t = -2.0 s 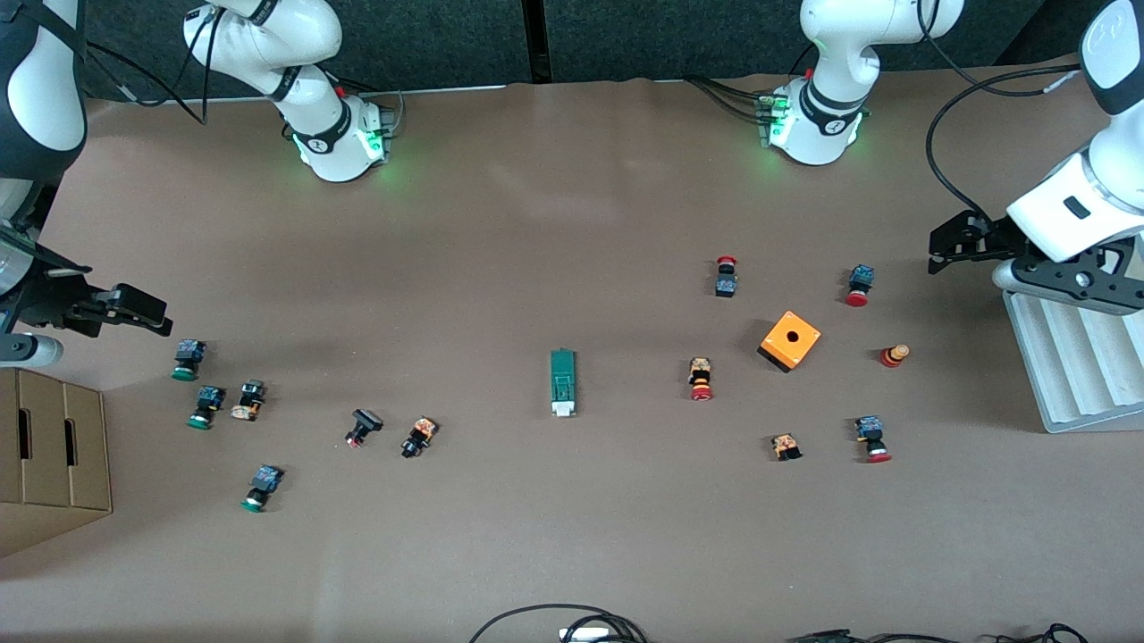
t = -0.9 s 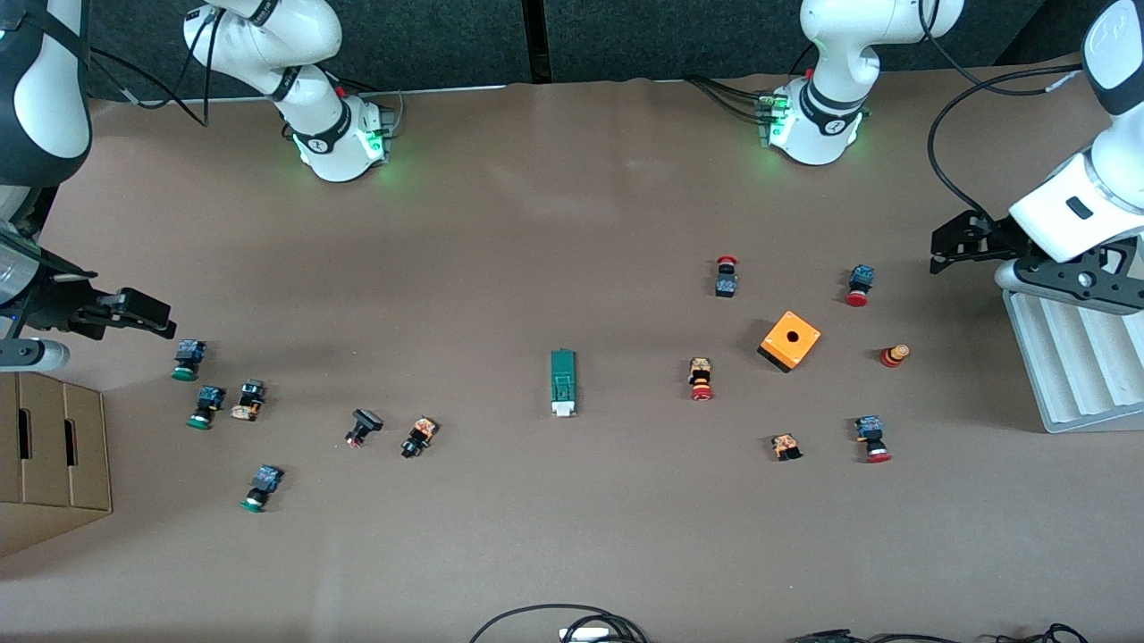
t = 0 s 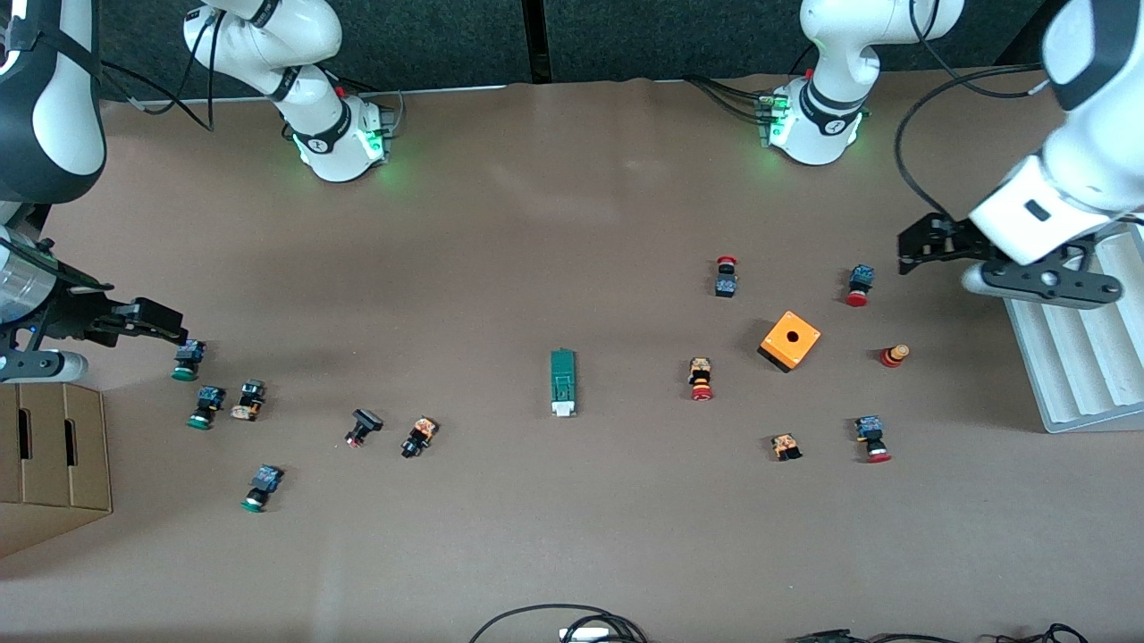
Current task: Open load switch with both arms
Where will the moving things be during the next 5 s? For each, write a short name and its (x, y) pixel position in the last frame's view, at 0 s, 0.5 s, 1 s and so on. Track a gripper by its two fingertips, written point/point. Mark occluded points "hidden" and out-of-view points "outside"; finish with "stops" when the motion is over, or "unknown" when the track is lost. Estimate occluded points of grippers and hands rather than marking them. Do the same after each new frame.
robot's left gripper: (903, 270)/(975, 281) (810, 265)/(882, 269) (698, 283)/(765, 282) (623, 297)/(686, 289) (571, 308)/(629, 298) (546, 301)/(600, 291) (532, 299)/(581, 291) (529, 314)/(576, 309) (534, 329)/(580, 326) (541, 338)/(586, 334) (545, 345)/(590, 343)
robot's right gripper: (120, 341)/(184, 340) (166, 360)/(219, 368) (237, 377)/(274, 406) (343, 377)/(370, 424) (420, 381)/(437, 434) (478, 399)/(486, 452) (516, 410)/(517, 462) (551, 410)/(549, 458) (564, 409)/(562, 451) (568, 403)/(567, 438) (570, 402)/(570, 429)

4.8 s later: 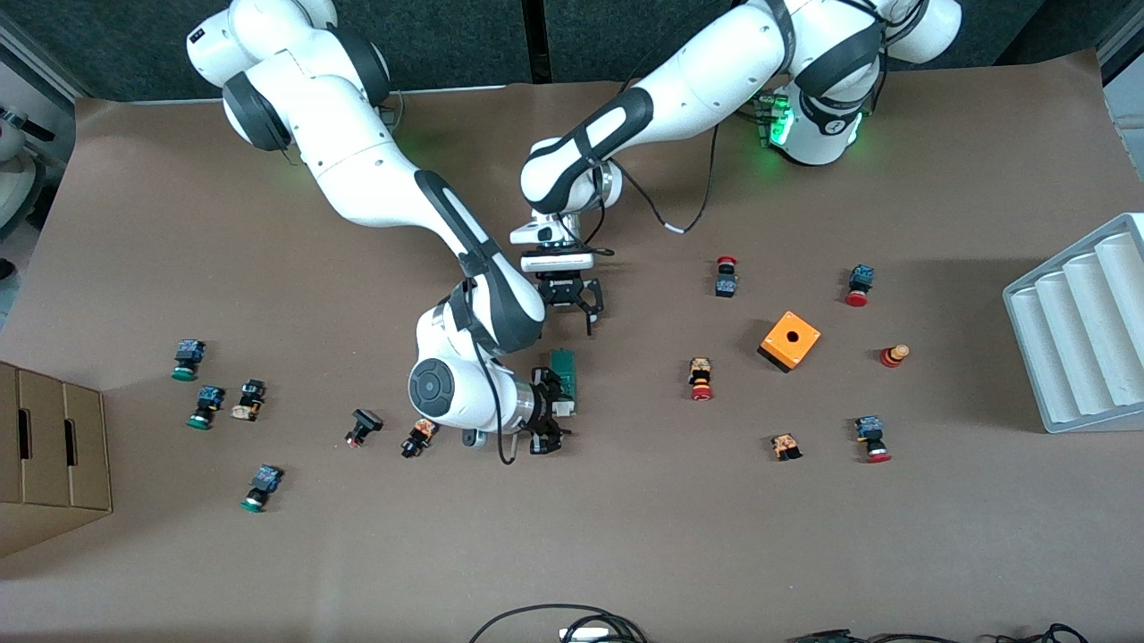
robot's left gripper: (541, 340)/(587, 337) (545, 351)/(590, 348) (537, 355)/(582, 353) (537, 359)/(580, 358) stops
robot's right gripper: (568, 402)/(568, 433) (572, 400)/(572, 427) (568, 399)/(569, 425) (570, 398)/(571, 419) (570, 401)/(571, 417) (570, 401)/(570, 416) (568, 400)/(569, 415) (567, 397)/(568, 412) (567, 386)/(568, 401) stops

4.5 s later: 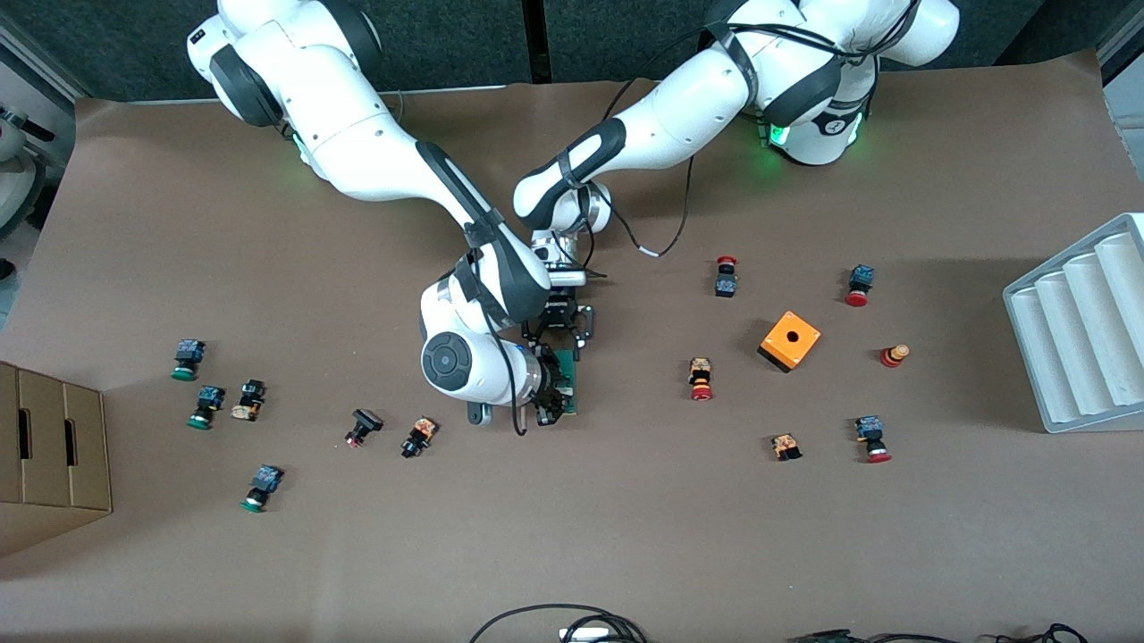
robot's right gripper: (566, 381)/(567, 397) (565, 379)/(567, 394) (564, 376)/(566, 391) (563, 372)/(564, 387) (562, 363)/(565, 378) (563, 359)/(565, 374) stops

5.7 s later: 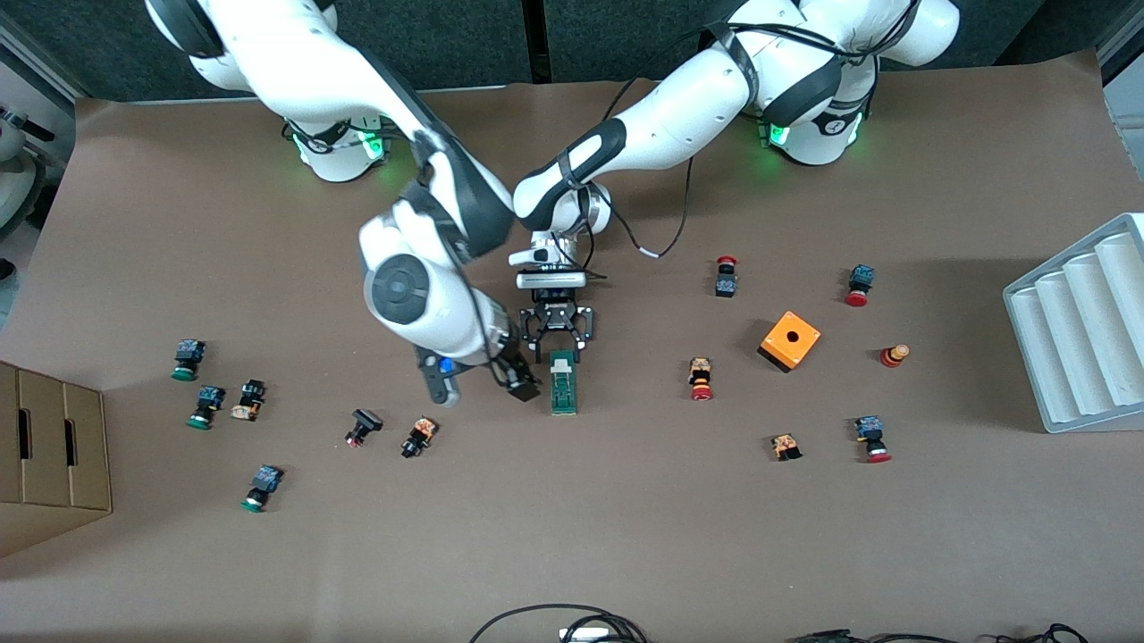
robot's left gripper: (540, 365)/(576, 364) (541, 365)/(578, 363) (534, 353)/(579, 347) (532, 330)/(577, 323) (541, 310)/(586, 309) (569, 301)/(617, 310) (611, 290)/(664, 306) (693, 290)/(756, 312) (796, 292)/(870, 308) (847, 297)/(923, 313) (858, 293)/(932, 307)
robot's right gripper: (516, 336)/(535, 384) (382, 324)/(422, 363) (246, 317)/(300, 335) (132, 325)/(192, 325) (114, 309)/(176, 306) (118, 318)/(180, 315) (119, 321)/(181, 318) (119, 323)/(181, 319) (113, 324)/(177, 320) (104, 324)/(169, 322) (103, 324)/(169, 322)

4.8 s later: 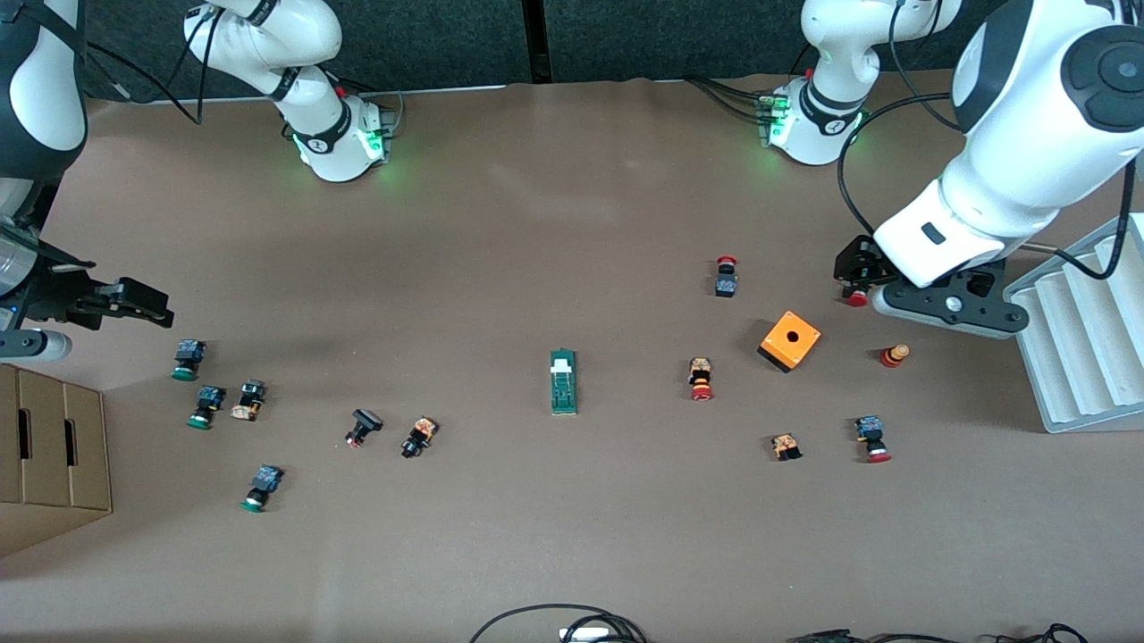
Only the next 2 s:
robot's left gripper: (849, 293)/(923, 309) (915, 289)/(991, 302) (963, 277)/(1038, 282) stops

